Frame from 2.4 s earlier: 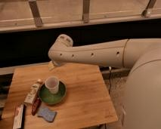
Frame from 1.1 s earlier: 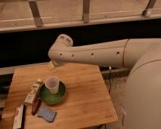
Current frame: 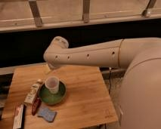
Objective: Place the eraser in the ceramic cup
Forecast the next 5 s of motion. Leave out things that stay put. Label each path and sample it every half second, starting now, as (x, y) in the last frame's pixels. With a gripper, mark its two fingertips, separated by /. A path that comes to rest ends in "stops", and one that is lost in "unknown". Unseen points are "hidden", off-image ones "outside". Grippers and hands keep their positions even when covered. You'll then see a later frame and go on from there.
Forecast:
white labeled bottle: (33, 93) (33, 93) (33, 93) (33, 93) (33, 93) (33, 93) (33, 93) (32, 93) (31, 93) (30, 93) (28, 93)
robot's right gripper: (47, 73)/(63, 64) (35, 83)/(51, 72) (24, 89)/(40, 77) (24, 89)/(41, 76) (16, 98)/(32, 83) (5, 113)/(22, 97) (5, 116)/(22, 99) (7, 114)/(24, 99) (11, 117)/(28, 104) (8, 122)/(26, 109) (5, 126)/(22, 110)

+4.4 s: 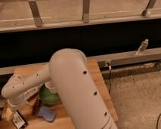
black and white eraser: (18, 119) (18, 119) (18, 119) (18, 119) (20, 117) (23, 115) (24, 116) (25, 111) (30, 99) (36, 84) (38, 79)
white labeled bottle: (30, 93) (28, 93) (26, 93) (26, 92) (26, 92) (26, 92) hidden hidden (26, 92) stops
robot's right gripper: (10, 121)/(27, 108) (5, 125)/(23, 110) (5, 124)/(21, 108) (11, 119)/(26, 105) (17, 115)/(25, 107) (21, 111)/(22, 110) (20, 111)/(21, 110) (20, 105)/(21, 104) (23, 93)/(24, 93) (29, 78)/(30, 77) (32, 71)/(33, 70)

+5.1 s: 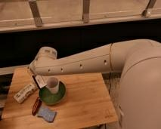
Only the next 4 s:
black and white eraser: (38, 78) (39, 75) (44, 75) (47, 76) (49, 77) (49, 77) (49, 78) (51, 82) (53, 85)
robot's right gripper: (32, 71)/(33, 70) (33, 68)/(34, 67) (38, 67)/(39, 67) (43, 69)/(44, 69) (43, 69)/(44, 69) (40, 72)/(47, 66) (36, 75)/(51, 64) stops

